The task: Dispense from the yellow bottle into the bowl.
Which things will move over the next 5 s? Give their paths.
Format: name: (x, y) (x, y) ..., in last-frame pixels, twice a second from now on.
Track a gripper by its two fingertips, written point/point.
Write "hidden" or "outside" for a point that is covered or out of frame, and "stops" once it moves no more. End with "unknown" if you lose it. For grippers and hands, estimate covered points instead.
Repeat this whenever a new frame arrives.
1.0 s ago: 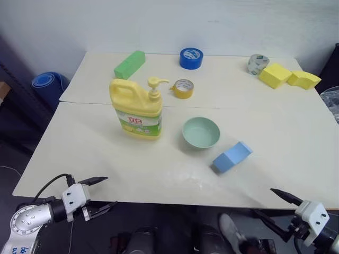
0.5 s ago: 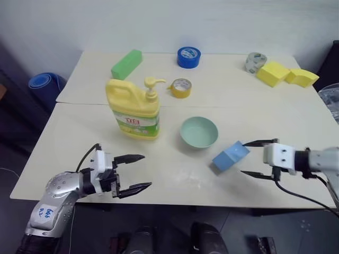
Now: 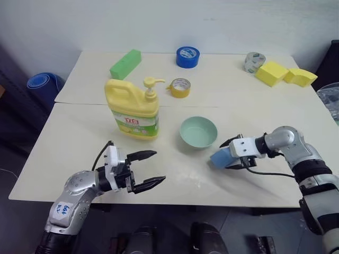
blue curved foam block: (228, 156) (269, 131) (290, 121) (294, 114) stops
green bowl: (199, 132) (199, 132) (199, 132) (199, 132) (199, 132) (193, 105) (181, 80) (172, 85) (171, 88) (176, 93) (201, 121)
left gripper: (157, 152)/(166, 177) (161, 146)/(172, 169) (156, 143)/(167, 165) (142, 148)/(153, 167) (138, 143)/(150, 164) (134, 45)/(139, 50) (156, 61)/(158, 63) (155, 64)/(158, 66) (155, 67)/(158, 69) (159, 71)/(162, 74) (148, 114)/(149, 119)
right gripper: (219, 147)/(223, 167) (265, 123)/(257, 135) (262, 117)/(253, 125) (197, 128)/(185, 145) (184, 140)/(179, 144) (182, 116)/(177, 120) (172, 93)/(167, 100) (165, 96)/(161, 103) (164, 98)/(160, 105) (169, 103)/(165, 110) (192, 129)/(189, 136)

